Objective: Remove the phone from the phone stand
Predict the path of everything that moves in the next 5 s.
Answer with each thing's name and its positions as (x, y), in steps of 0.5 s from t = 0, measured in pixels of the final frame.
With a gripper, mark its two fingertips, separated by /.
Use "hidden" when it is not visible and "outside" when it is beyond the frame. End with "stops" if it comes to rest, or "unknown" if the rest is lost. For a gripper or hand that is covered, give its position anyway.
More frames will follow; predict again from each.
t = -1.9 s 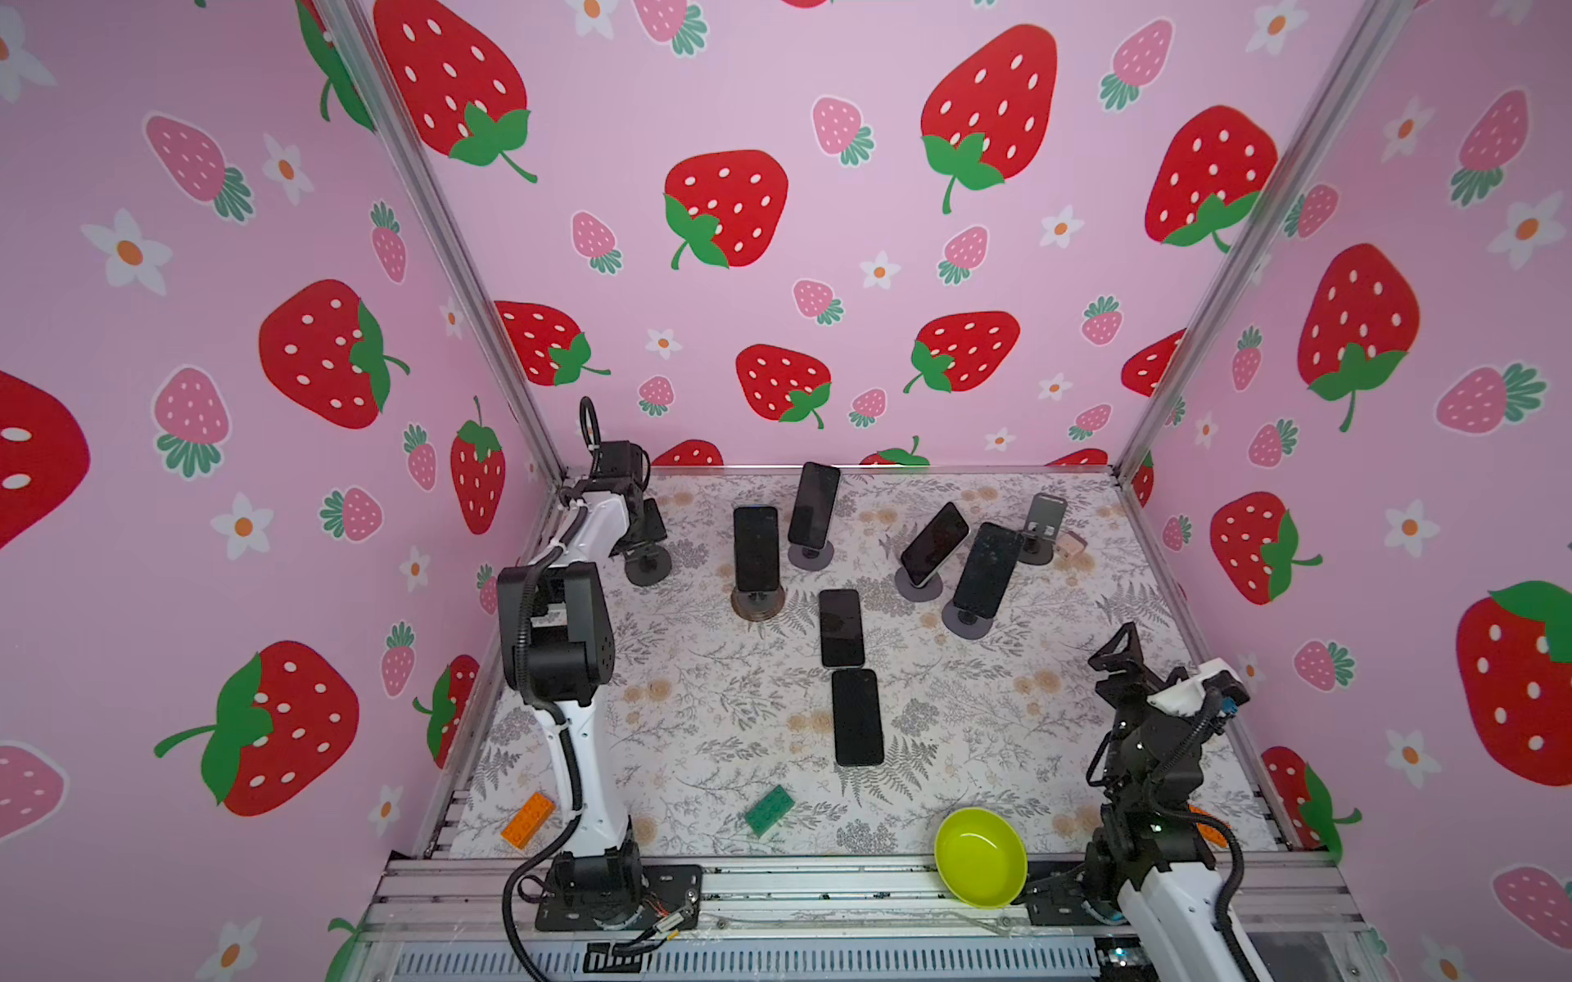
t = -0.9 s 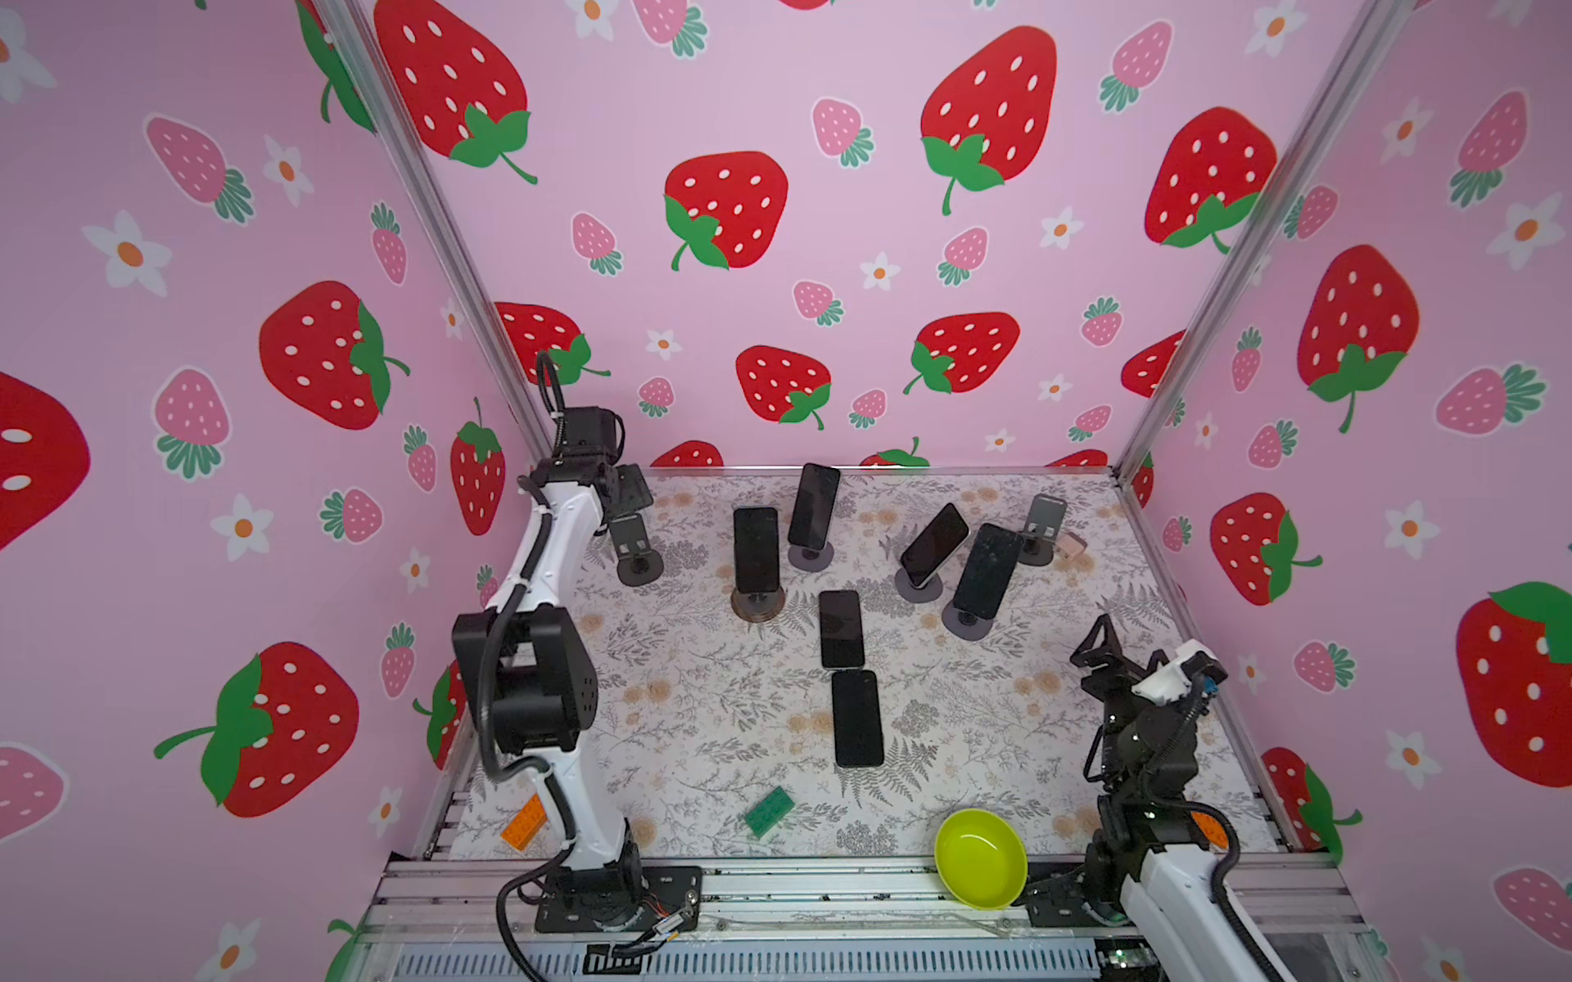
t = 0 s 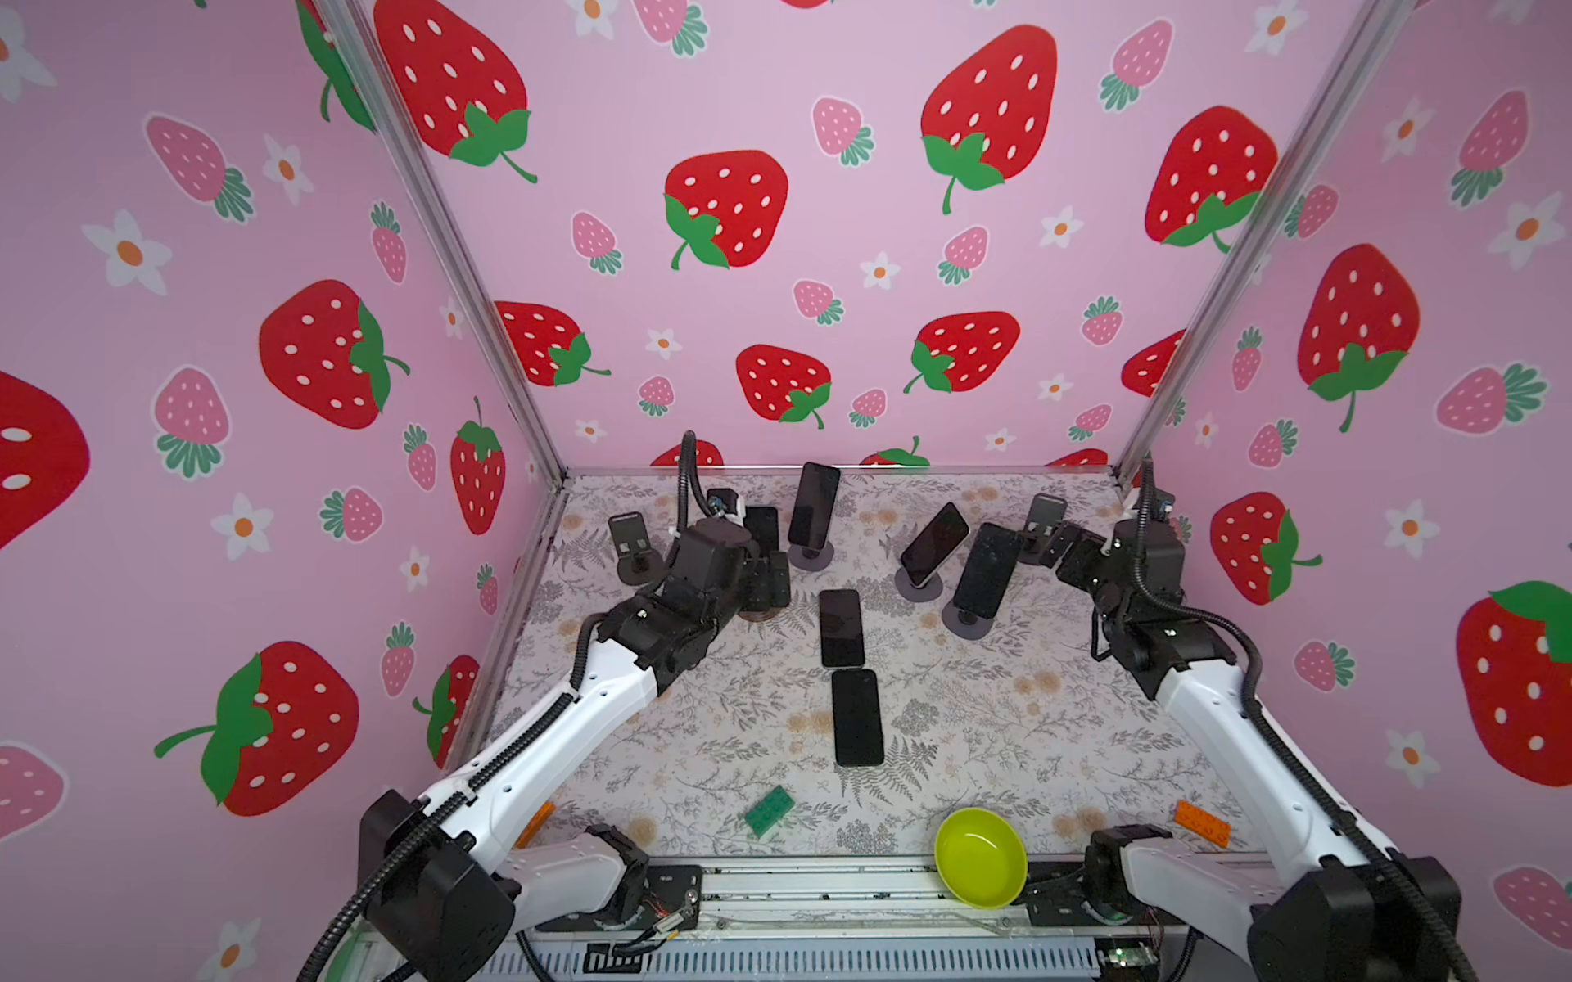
black phone with blue edge: (987, 570) (987, 570) (987, 570) (987, 570) (987, 571) (987, 572) (987, 572) (986, 572) (991, 576) (1005, 592) (969, 649)
left gripper: (749, 577)/(786, 579) (808, 648)/(835, 685) (818, 648)/(845, 682) (820, 648)/(847, 685) (785, 643)/(853, 687) (772, 641)/(855, 687) (769, 639)/(855, 686) (763, 638)/(852, 682) (761, 638)/(849, 680) (757, 636)/(845, 678) (740, 636)/(828, 669)
right gripper: (1032, 550)/(1054, 523) (1000, 528)/(1019, 491) (978, 520)/(1014, 516) (970, 525)/(1014, 530) (967, 536)/(1013, 547) (965, 543)/(1012, 555) (963, 549)/(1010, 561) (961, 557)/(1008, 567) (969, 559)/(1014, 569) (983, 575)/(1029, 585) (942, 628)/(993, 636)

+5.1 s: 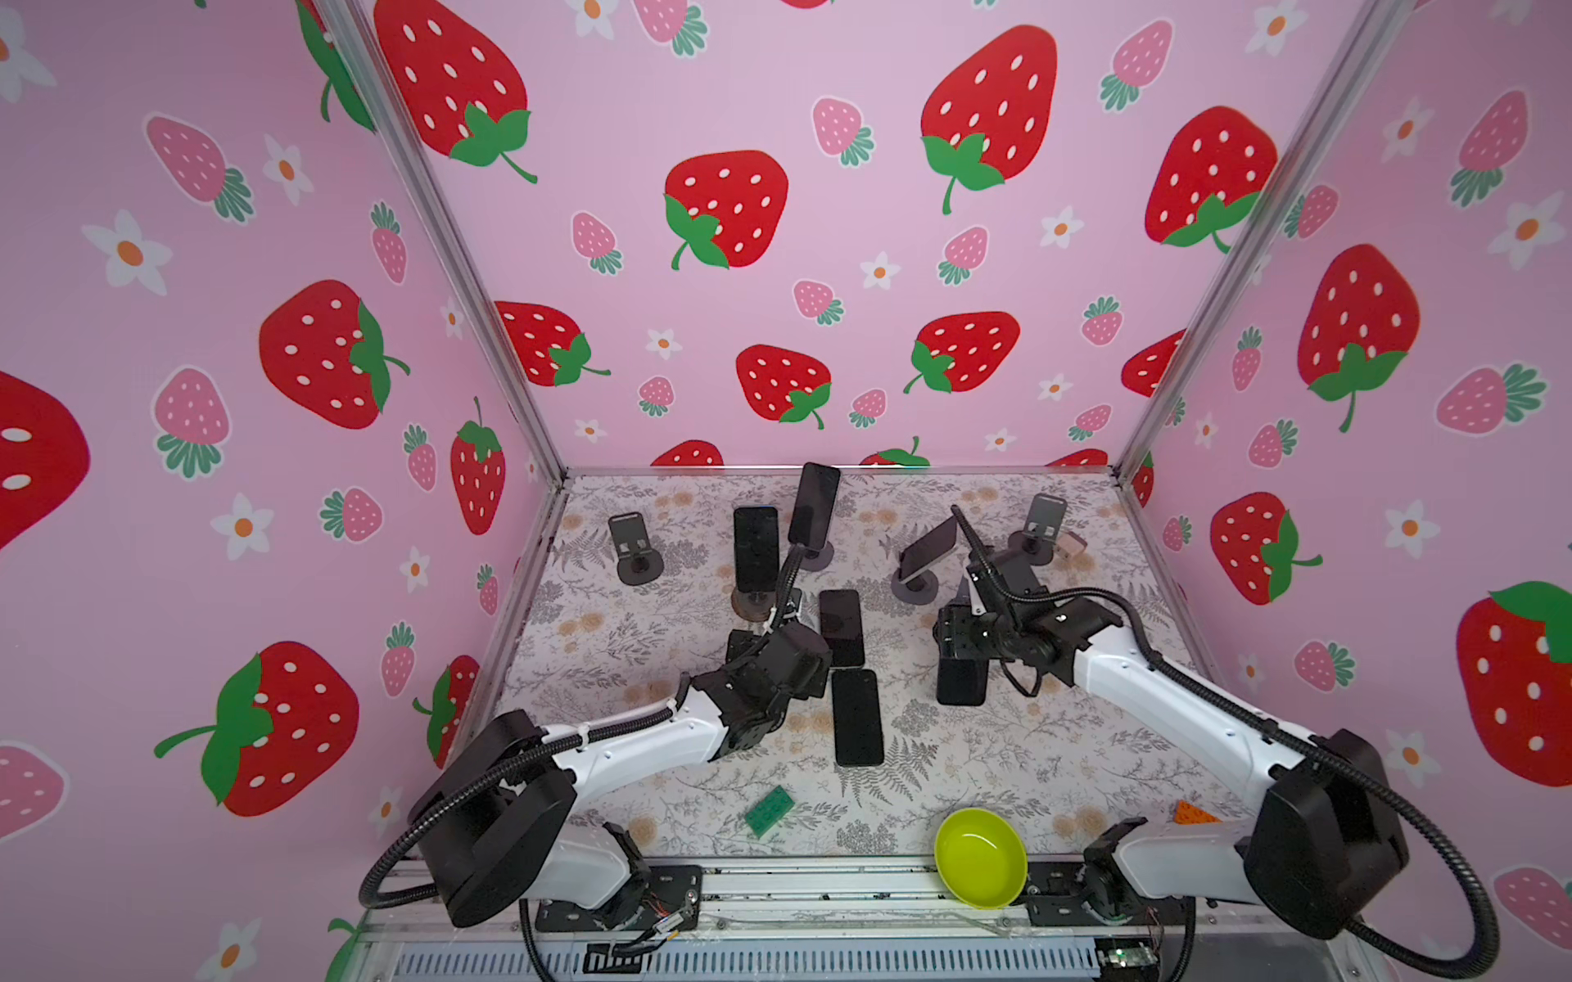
black phone with blue edge: (963, 658) (928, 695) (922, 711) stops
right gripper: (936, 636)/(987, 643) (901, 670)/(953, 675) (893, 691)/(947, 694) (890, 697)/(948, 697) (891, 695)/(954, 693) (892, 695)/(956, 692) (892, 695)/(957, 692) (901, 682)/(964, 682) (949, 621)/(993, 632) (964, 585)/(999, 597) (956, 591)/(993, 601)

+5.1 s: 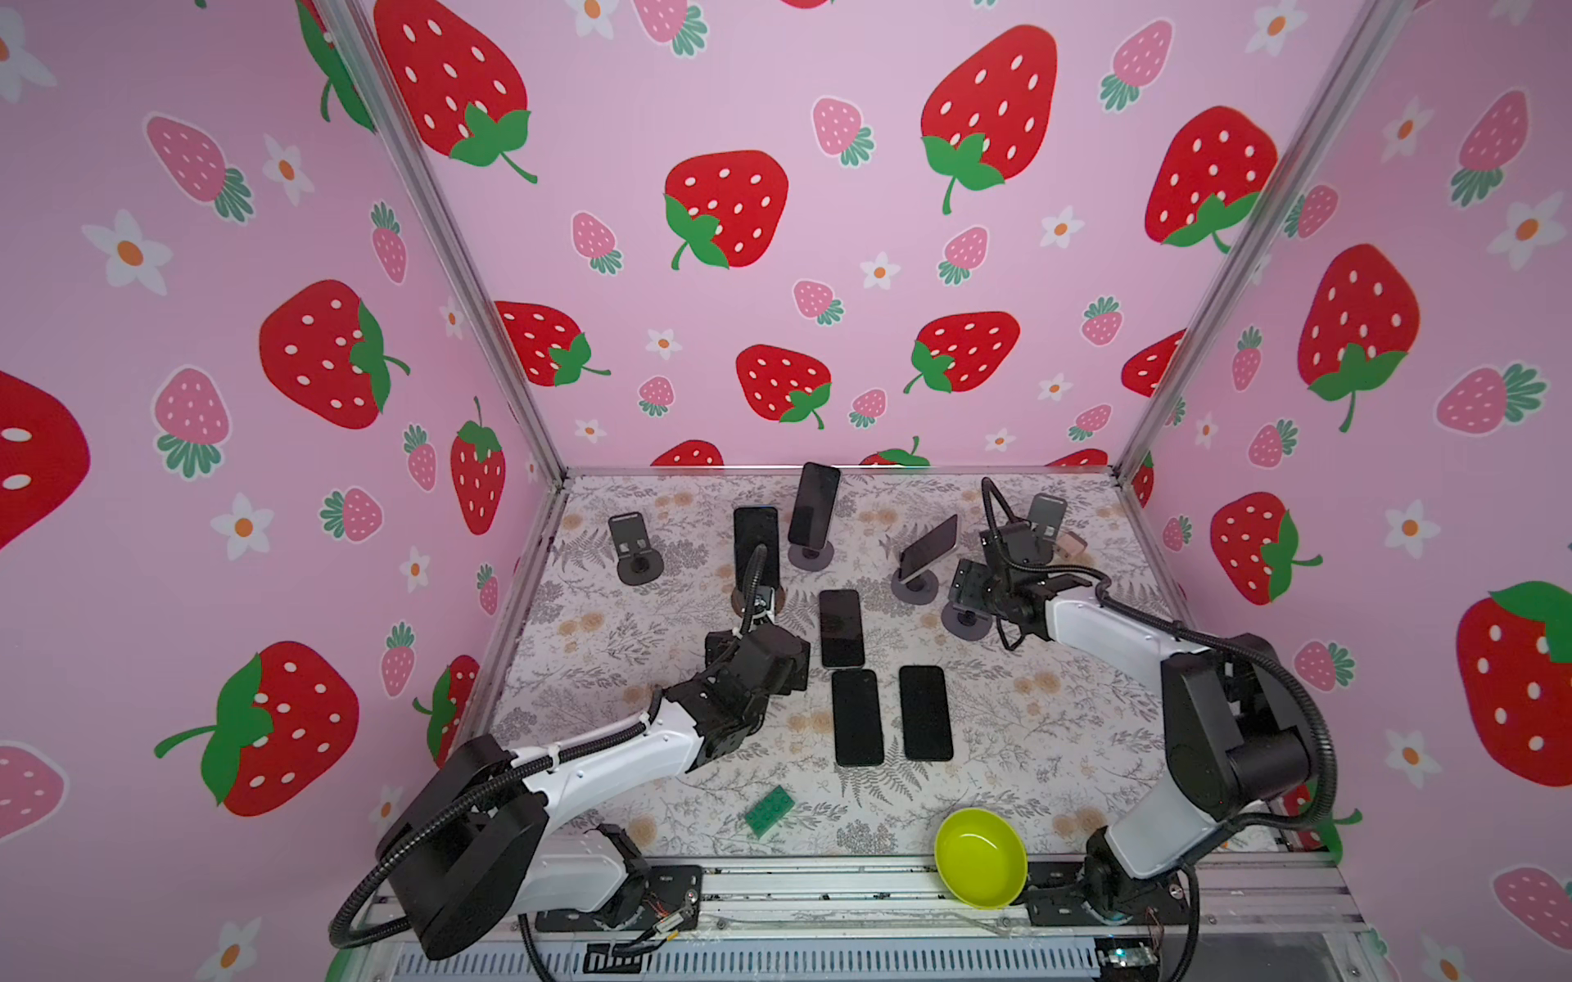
light grey phone stand: (973, 601) (978, 604) (1002, 577) (990, 516) stops
right gripper: (955, 592)/(992, 601) (960, 594)/(992, 601) (987, 567)/(1019, 574) (978, 501)/(1010, 508) (970, 511)/(1005, 516) (968, 506)/(1007, 511) (992, 489)/(1012, 462) (976, 521)/(995, 497) (964, 540)/(978, 522) (956, 541)/(963, 518) (943, 546)/(944, 520)

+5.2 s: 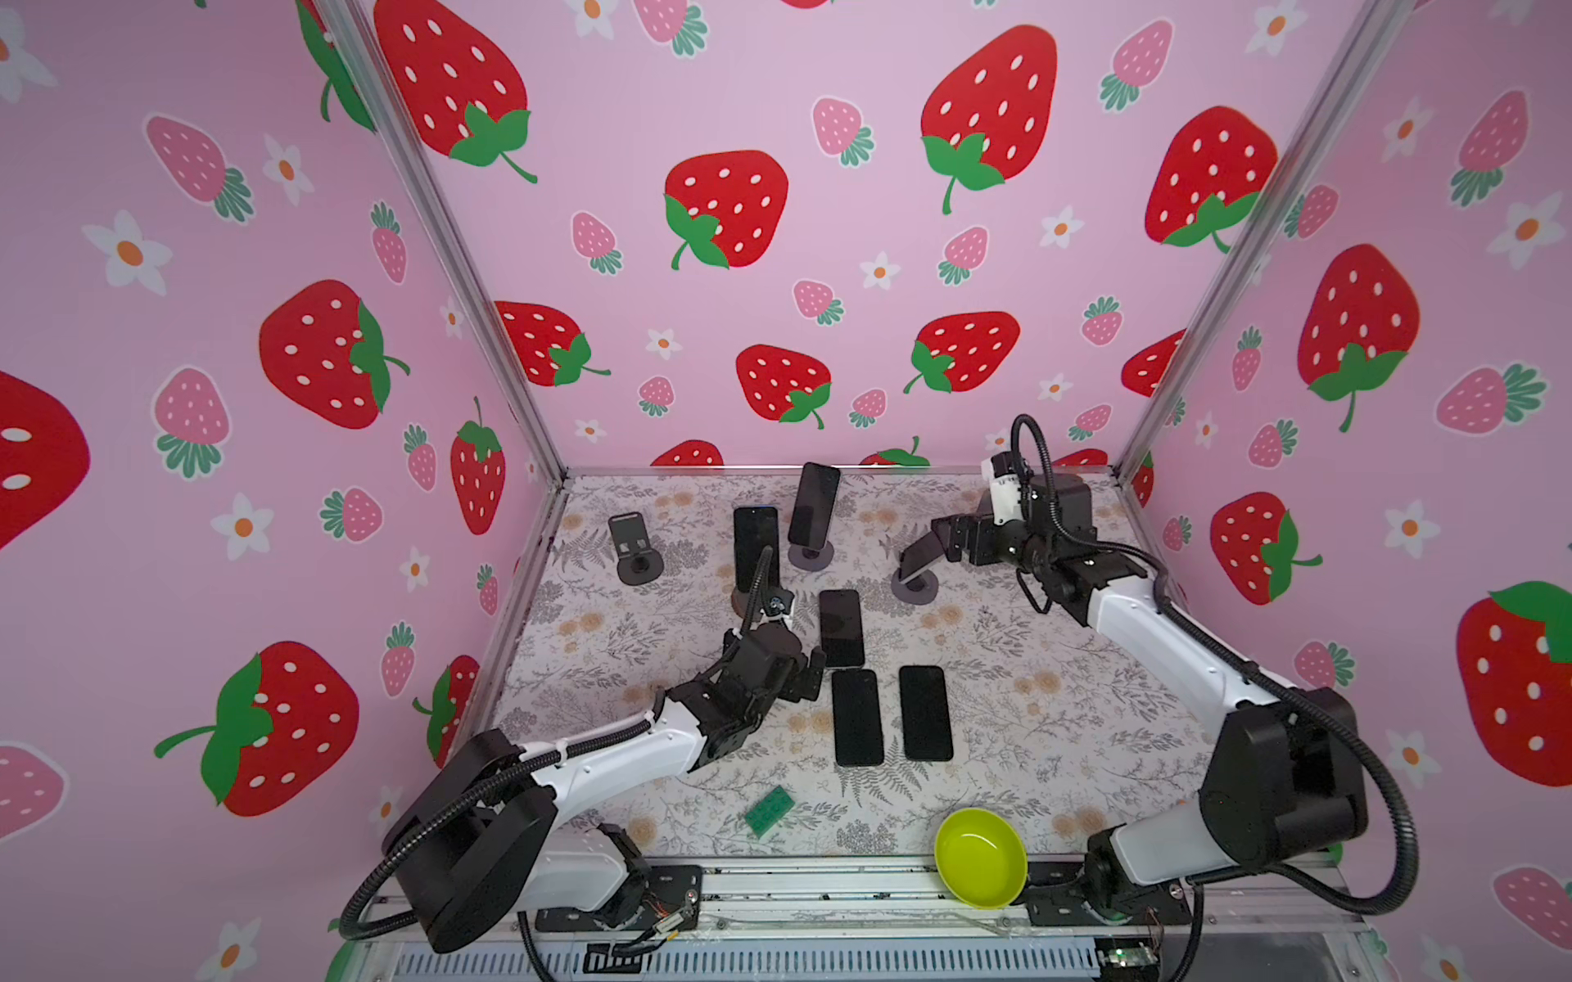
right gripper: (938, 547)/(936, 520) (952, 559)/(968, 516) (958, 556)/(981, 506) (953, 557)/(970, 505) (938, 561)/(951, 509) (929, 567)/(939, 515) (940, 553)/(964, 506) (933, 561)/(958, 514) stops

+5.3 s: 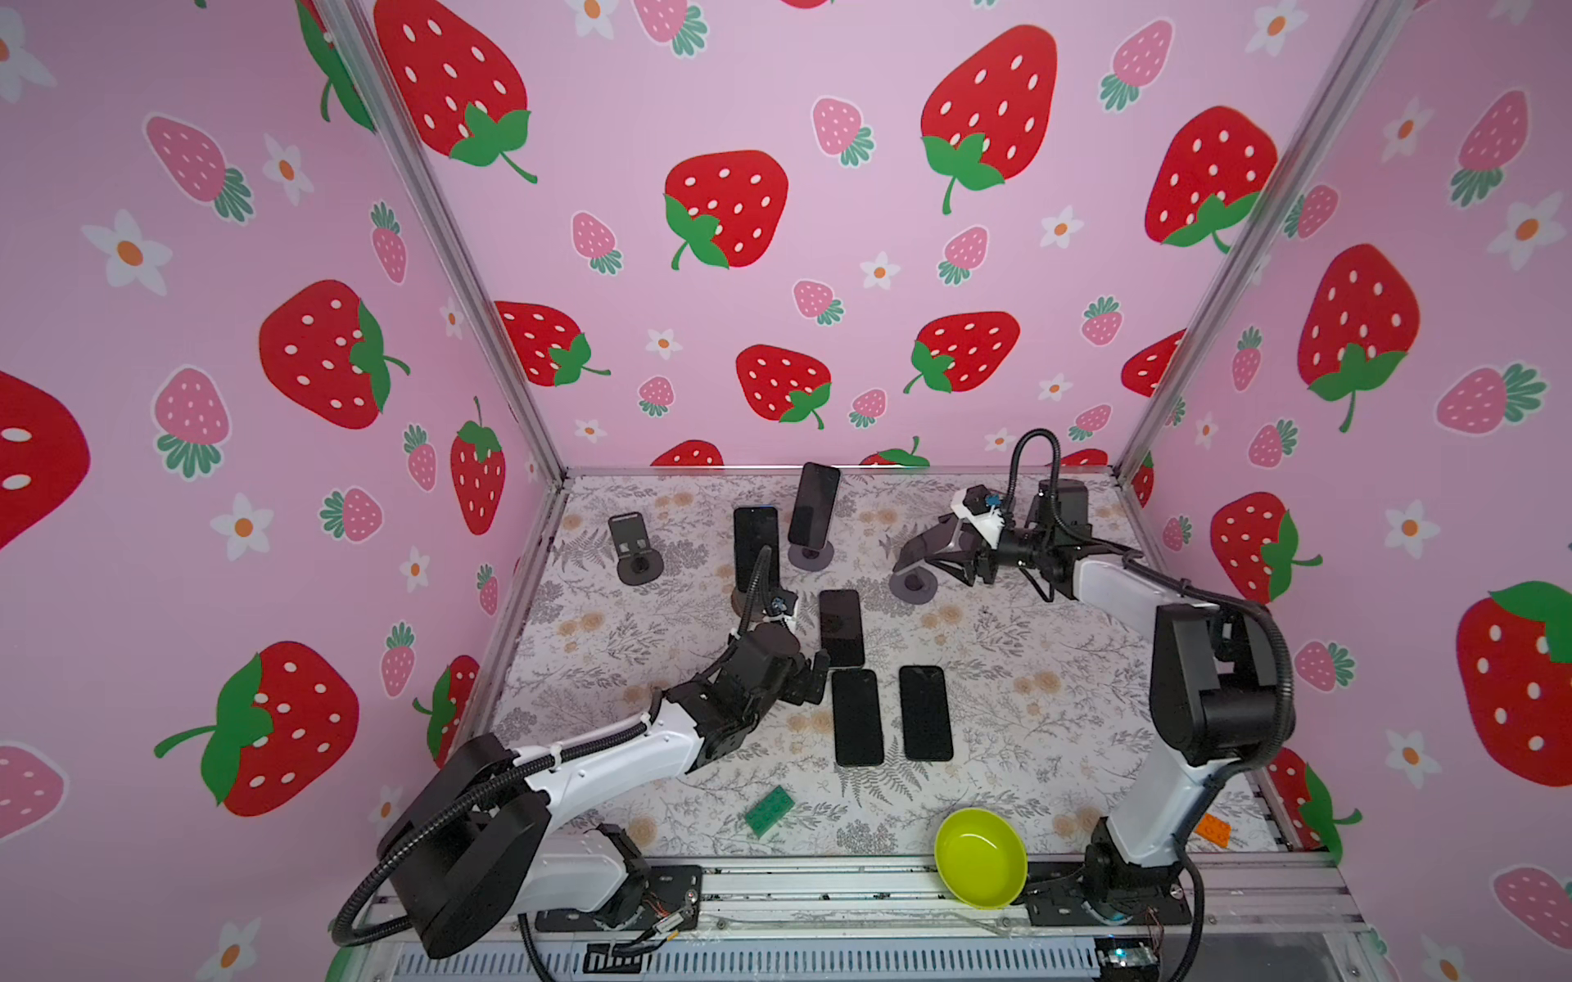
black phone with purple edge: (926, 543) (919, 525) (830, 606) (778, 677) (753, 710) (749, 721) (749, 724) (746, 728) stops
left gripper: (734, 636)/(828, 660) (752, 606)/(803, 616) (734, 606)/(759, 614) (693, 617)/(717, 628) (695, 626)/(719, 642) (701, 625)/(725, 644) stops
right gripper: (926, 560)/(953, 516) (921, 550)/(941, 498) (835, 631)/(845, 572) (785, 699)/(790, 643) (757, 730)/(768, 678) (751, 741)/(763, 691) (754, 744)/(764, 697) (756, 749)/(765, 701) (761, 759)/(769, 708) stops

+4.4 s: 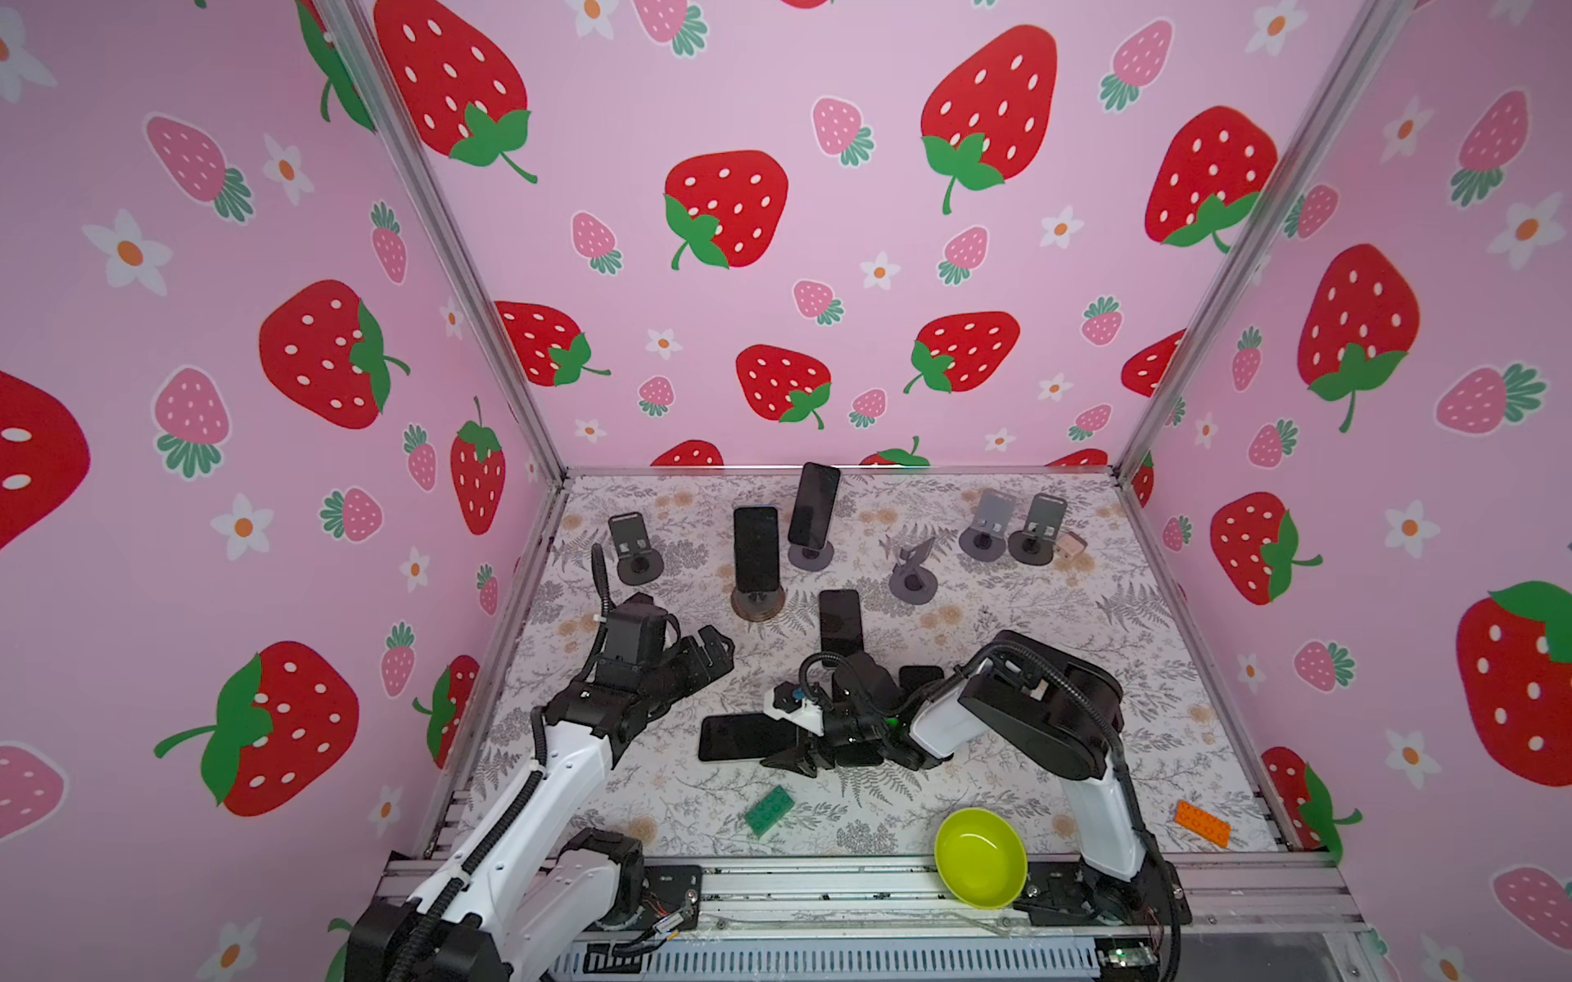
left gripper: (707, 628)/(732, 646) (707, 628)/(732, 646) (709, 627)/(734, 644) (710, 626)/(734, 643) (710, 626)/(734, 643) (705, 597)/(730, 614) (716, 574)/(741, 593) (729, 554)/(753, 578) (732, 516)/(761, 527) (737, 519)/(777, 525) (740, 525)/(789, 528)
right gripper: (761, 761)/(769, 709) (761, 763)/(769, 709) (768, 767)/(774, 714) (771, 768)/(774, 715) (767, 753)/(774, 699) (789, 706)/(808, 643) (882, 652)/(930, 602) (907, 595)/(929, 569) (923, 617)/(940, 590) (939, 645)/(951, 612) (953, 669)/(960, 629)

